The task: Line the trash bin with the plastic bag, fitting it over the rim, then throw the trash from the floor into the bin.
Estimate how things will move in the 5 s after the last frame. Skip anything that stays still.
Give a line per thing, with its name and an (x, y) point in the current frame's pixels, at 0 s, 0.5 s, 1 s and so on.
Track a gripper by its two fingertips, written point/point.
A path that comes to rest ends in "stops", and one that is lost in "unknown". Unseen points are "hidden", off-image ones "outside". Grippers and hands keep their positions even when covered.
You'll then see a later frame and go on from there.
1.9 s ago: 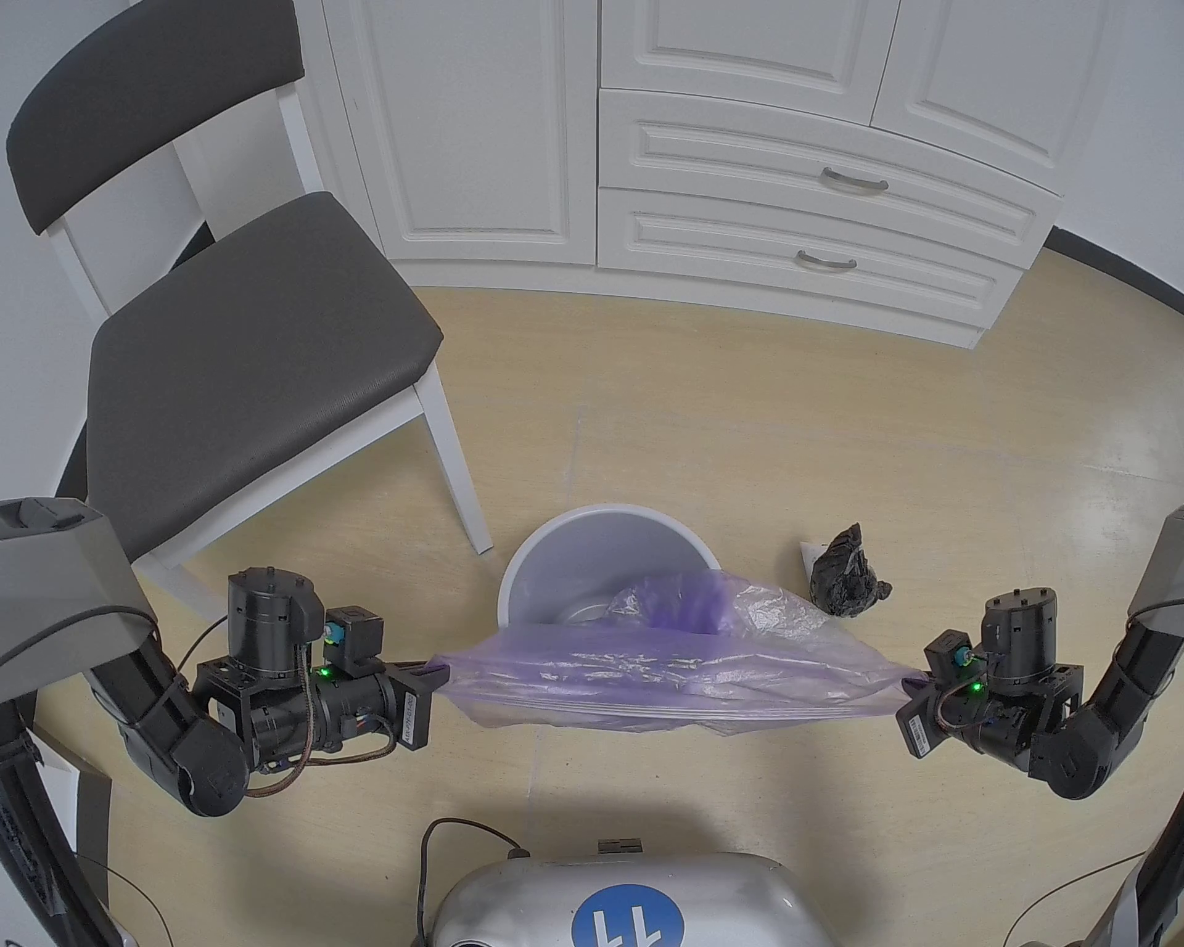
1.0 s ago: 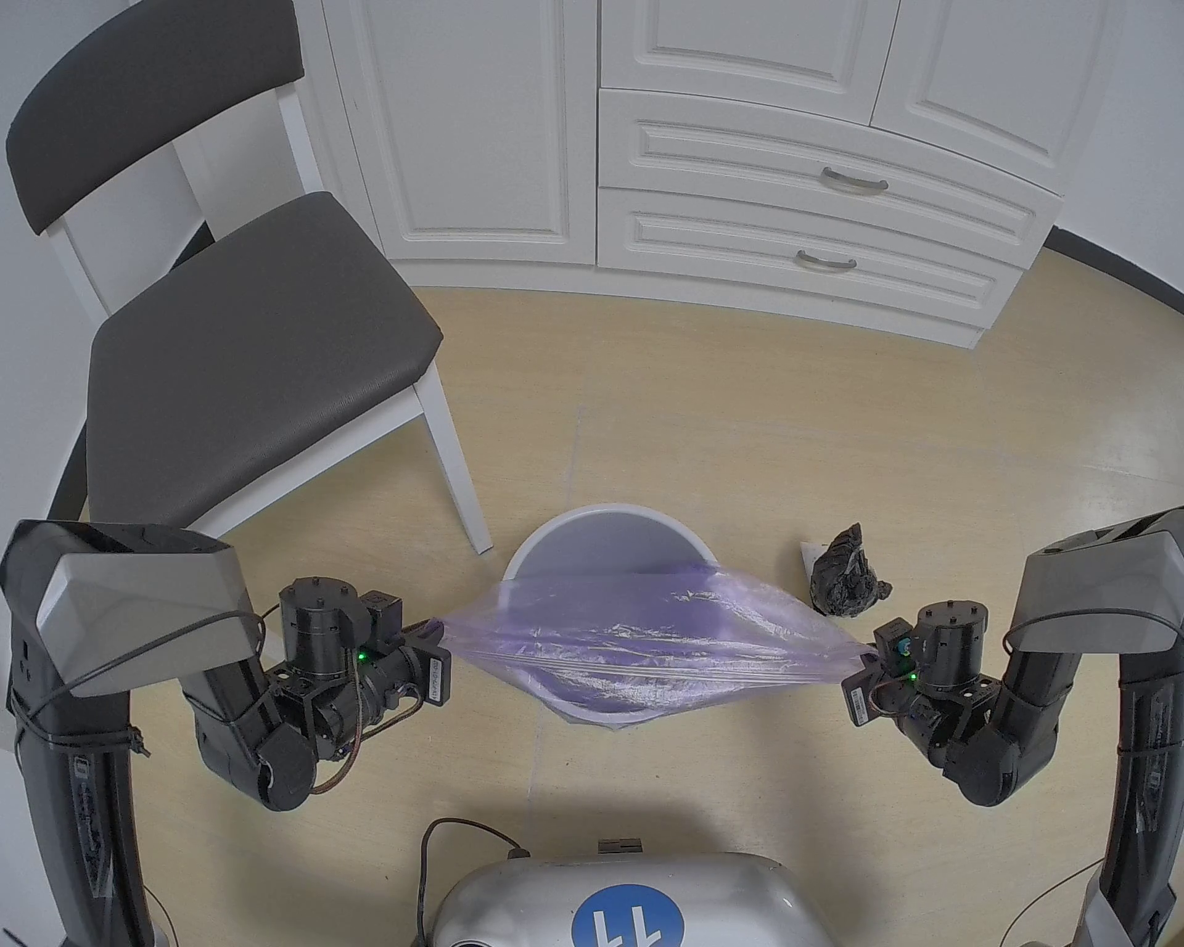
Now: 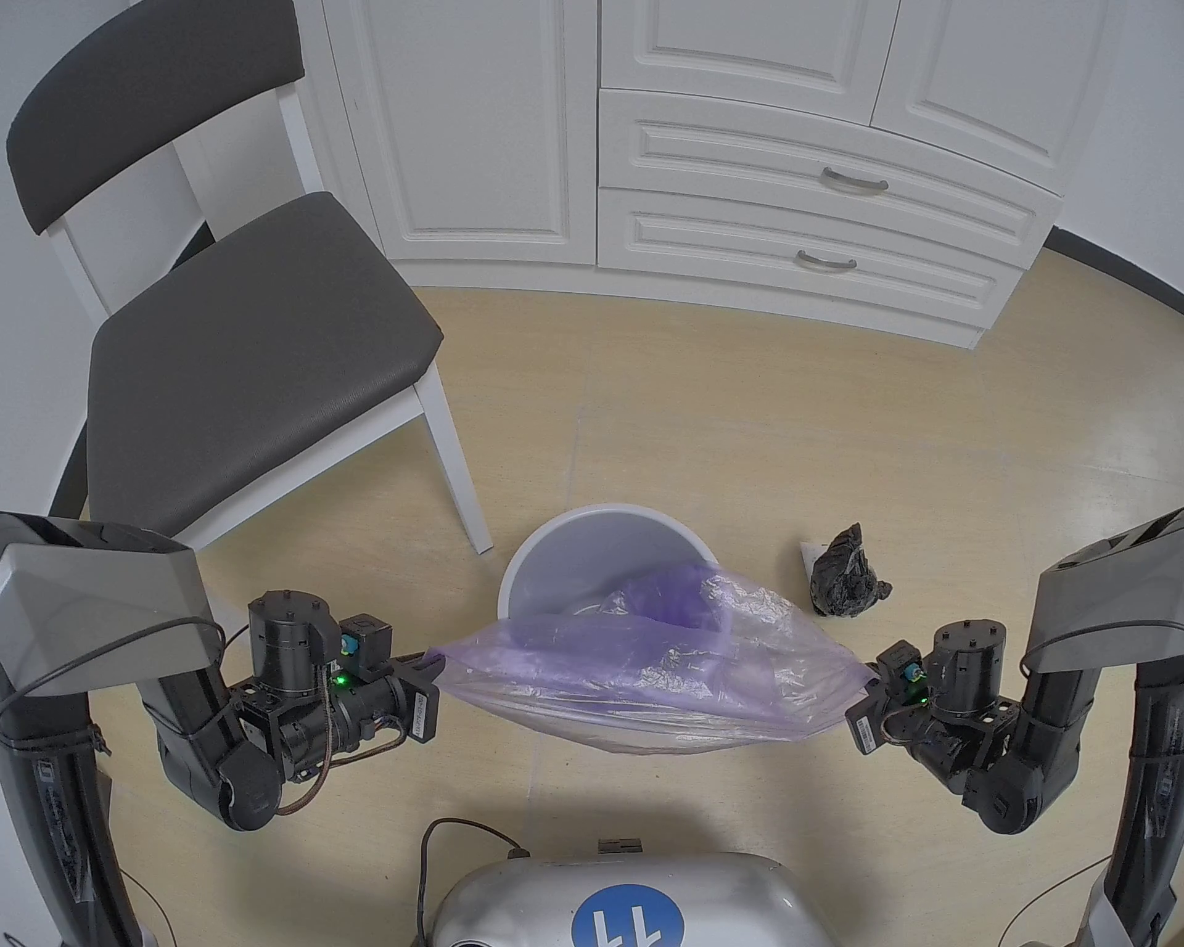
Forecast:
robot's left gripper: (435, 659)/(440, 661) (429, 660)/(433, 662) (429, 650)/(434, 652) (429, 646)/(434, 648) (431, 637)/(435, 638) (424, 631)/(444, 639) (395, 623)/(477, 656) (398, 620)/(480, 654) (397, 608)/(482, 641) (395, 599)/(481, 631) (395, 596)/(481, 628)
robot's right gripper: (865, 673)/(869, 671) (849, 687)/(867, 675) (824, 718)/(896, 659) (833, 734)/(876, 664) (879, 685)/(909, 644) (857, 607)/(935, 570) (777, 660)/(876, 574) (702, 724)/(785, 618) (694, 739)/(771, 634) (710, 742)/(785, 640) (712, 734)/(788, 635)

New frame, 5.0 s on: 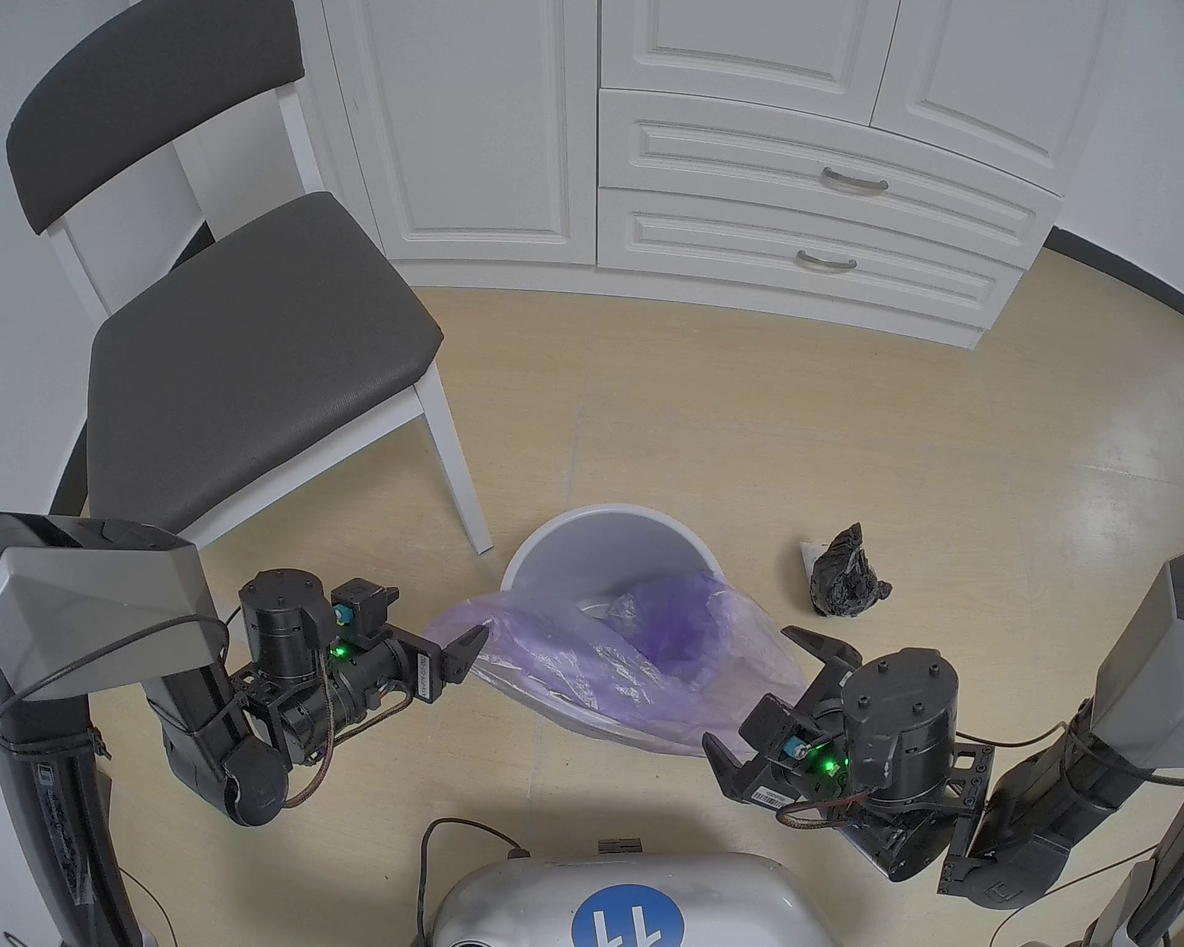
purple plastic bag: (640, 664) (640, 663) (640, 662) (640, 662) (639, 659) (631, 633) (625, 607) (619, 593) (616, 591) (613, 592) (623, 597)
robot's left gripper: (395, 596)/(481, 628) (392, 590)/(478, 622) (389, 586)/(475, 618) (385, 583)/(471, 614) (382, 580)/(468, 610) (372, 568)/(458, 597) (362, 548)/(450, 574) (359, 540)/(448, 566) stops
robot's right gripper: (712, 734)/(788, 635) (657, 725)/(730, 628) (609, 745)/(672, 651) (607, 726)/(663, 646) (651, 654)/(655, 650) (655, 541)/(659, 537) (662, 480)/(666, 477) (668, 418)/(672, 417) (671, 429)/(675, 428) (634, 430)/(715, 396) (641, 493)/(720, 436)

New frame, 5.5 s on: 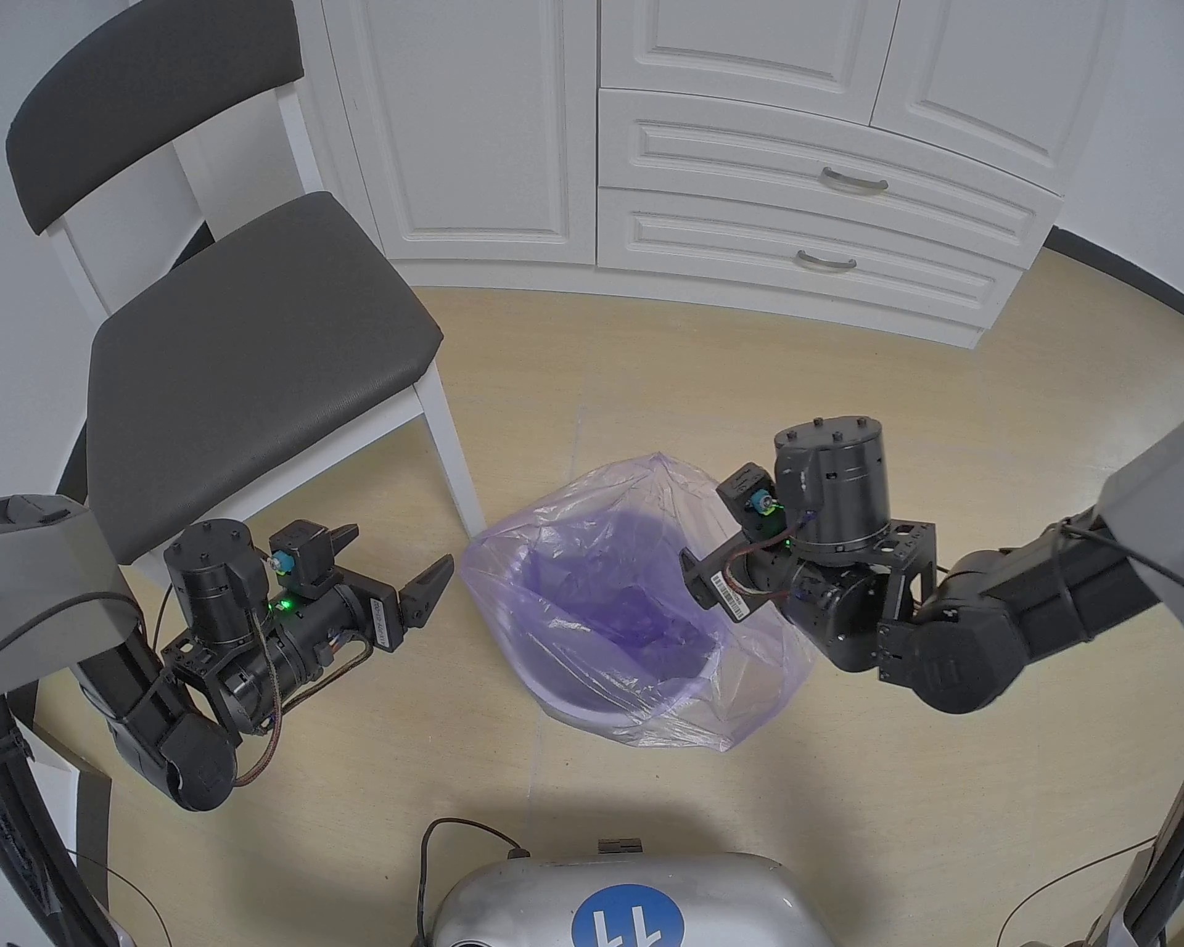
robot's left gripper: (354, 533)/(445, 562) (361, 535)/(453, 564) (398, 556)/(488, 577) (419, 570)/(507, 587) (419, 564)/(502, 569) (412, 552)/(496, 552) (406, 540)/(490, 534) (405, 543)/(487, 535) (394, 543)/(473, 533) (390, 585)/(468, 579) (383, 577)/(464, 572)
robot's right gripper: (691, 551)/(782, 480) (695, 548)/(808, 520) (685, 549)/(794, 559) (721, 599)/(819, 598) (751, 587)/(841, 589) (752, 557)/(839, 565) (746, 534)/(829, 548) (749, 512)/(826, 533) (746, 519)/(820, 542) (755, 532)/(828, 554) (763, 547)/(842, 560)

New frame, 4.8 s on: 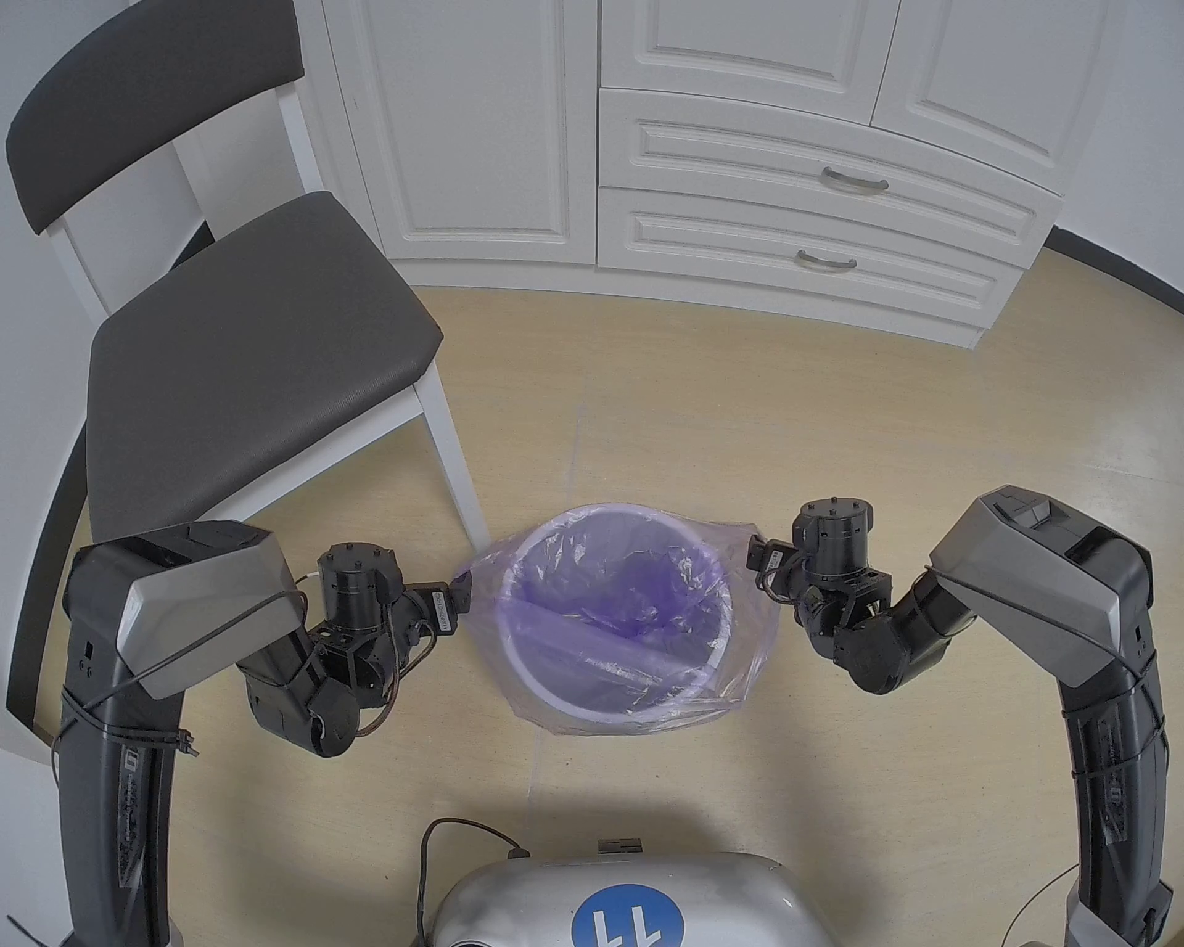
robot's left gripper: (384, 581)/(463, 575) (385, 578)/(468, 579) (384, 585)/(467, 589) (389, 608)/(471, 614) (395, 630)/(475, 639) (397, 640)/(476, 650) (394, 649)/(471, 661) (384, 646)/(462, 657) (376, 636)/(457, 658) (368, 617)/(453, 645) (374, 609)/(462, 638)
robot's right gripper: (760, 539)/(834, 559) (767, 569)/(851, 570) (756, 611)/(843, 599) (749, 649)/(833, 633) (750, 662)/(831, 647) (755, 672)/(833, 658) (759, 681)/(835, 667) (769, 679)/(846, 664) (810, 654)/(892, 628) (815, 628)/(904, 597) (800, 628)/(894, 593)

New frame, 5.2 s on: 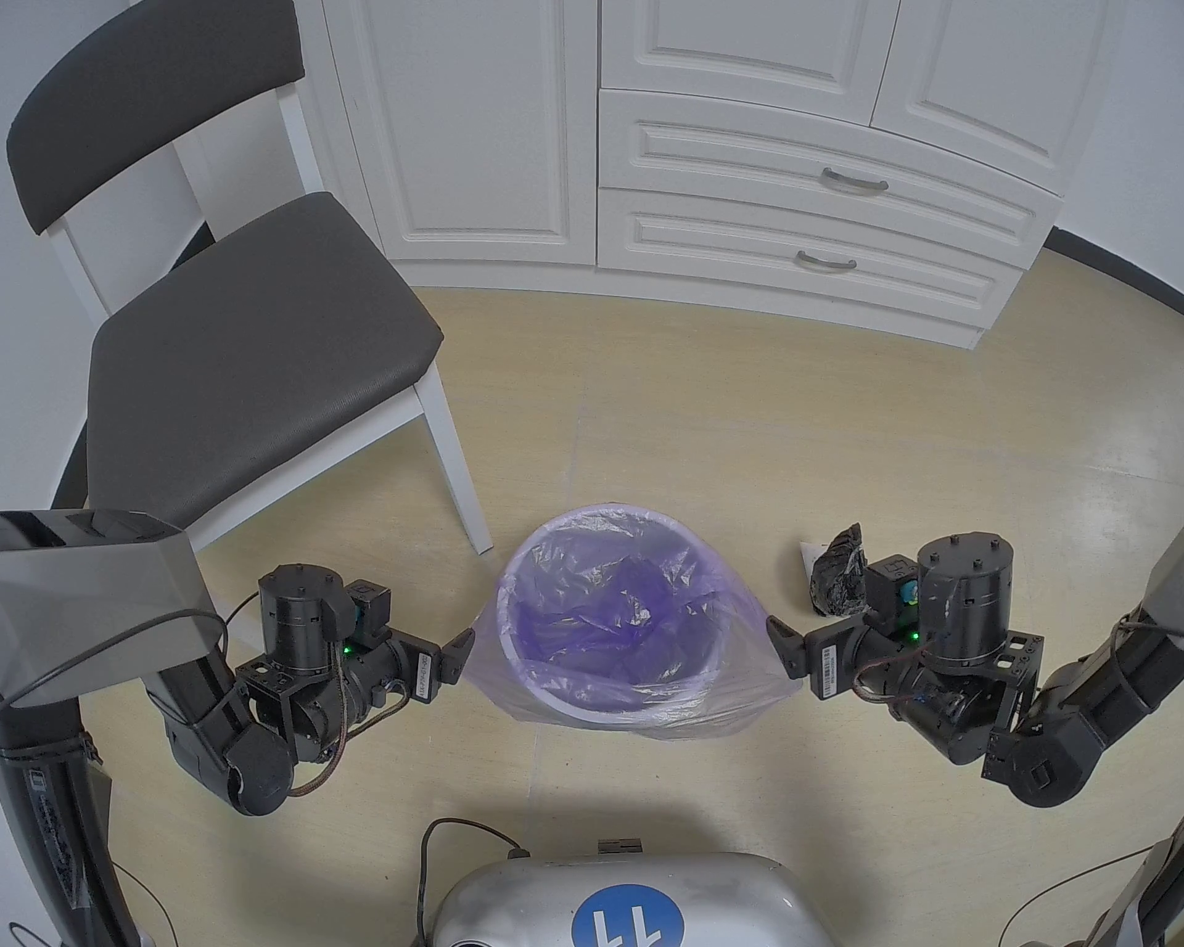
robot's left gripper: (378, 604)/(466, 634) (381, 600)/(470, 630) (373, 588)/(463, 617) (372, 586)/(461, 615) (371, 587)/(461, 615) (373, 580)/(463, 608) (397, 591)/(491, 623) (403, 604)/(496, 640) (419, 604)/(507, 648) (469, 530)/(553, 573) (497, 541)/(574, 583)
robot's right gripper: (778, 619)/(875, 584) (649, 620)/(753, 592) (594, 645)/(694, 624) (628, 667)/(724, 639) (631, 723)/(724, 682) (637, 681)/(733, 645) (684, 630)/(786, 595) (766, 586)/(870, 543) (783, 572)/(888, 529) (795, 571)/(895, 531) (797, 578)/(894, 538)

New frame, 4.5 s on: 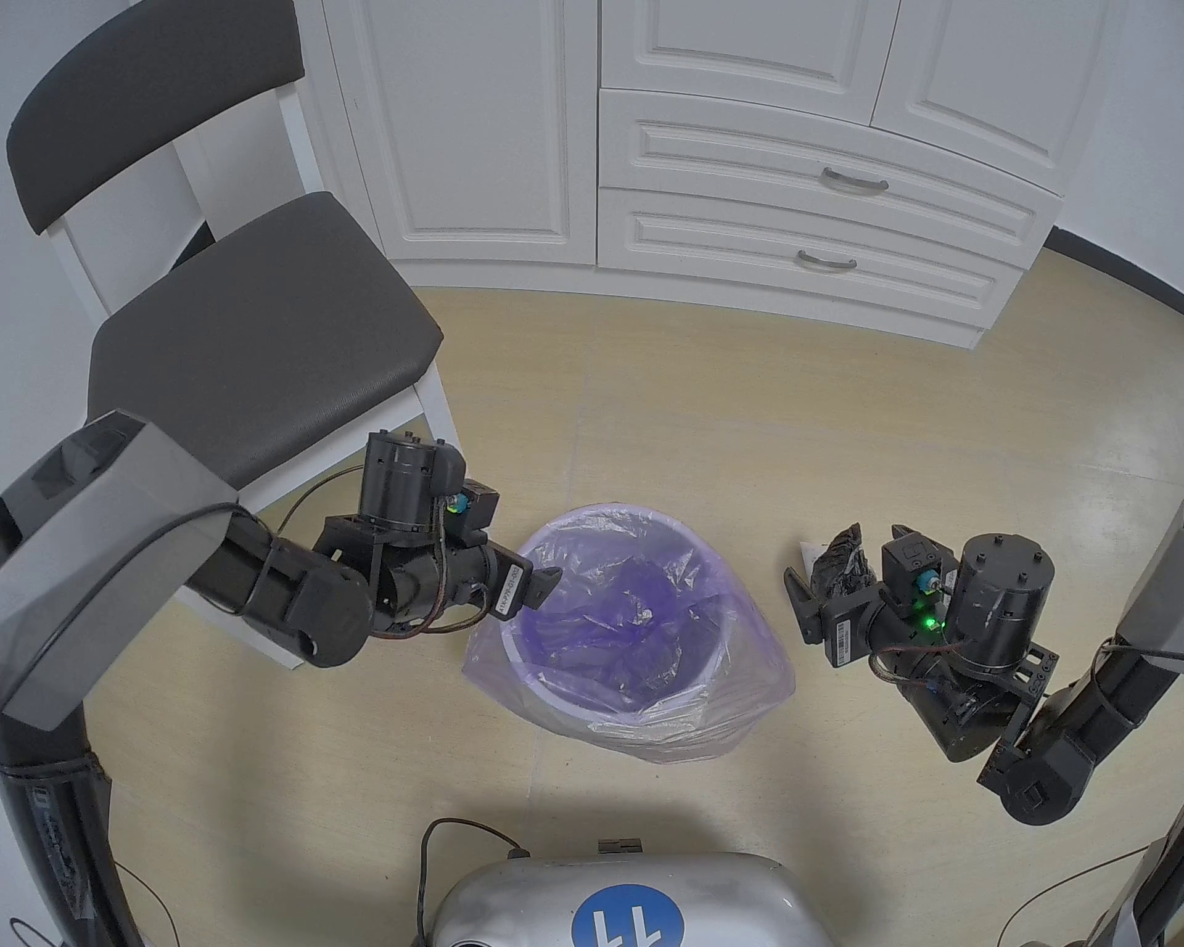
robot's left gripper: (469, 530)/(553, 573) (497, 541)/(574, 583) (511, 543)/(584, 584) (487, 516)/(559, 556) (495, 527)/(572, 560) (485, 528)/(566, 562) (466, 546)/(546, 581) (464, 544)/(545, 579) (455, 549)/(537, 584) (389, 608)/(472, 647) (394, 637)/(474, 670)
robot's right gripper: (795, 571)/(895, 531) (797, 578)/(894, 538) (795, 585)/(890, 546) (786, 587)/(881, 549) (750, 611)/(844, 569) (676, 624)/(762, 573) (638, 602)/(719, 557) (667, 574)/(746, 537) (655, 579)/(735, 539) (666, 588)/(758, 542) (811, 534)/(911, 517)

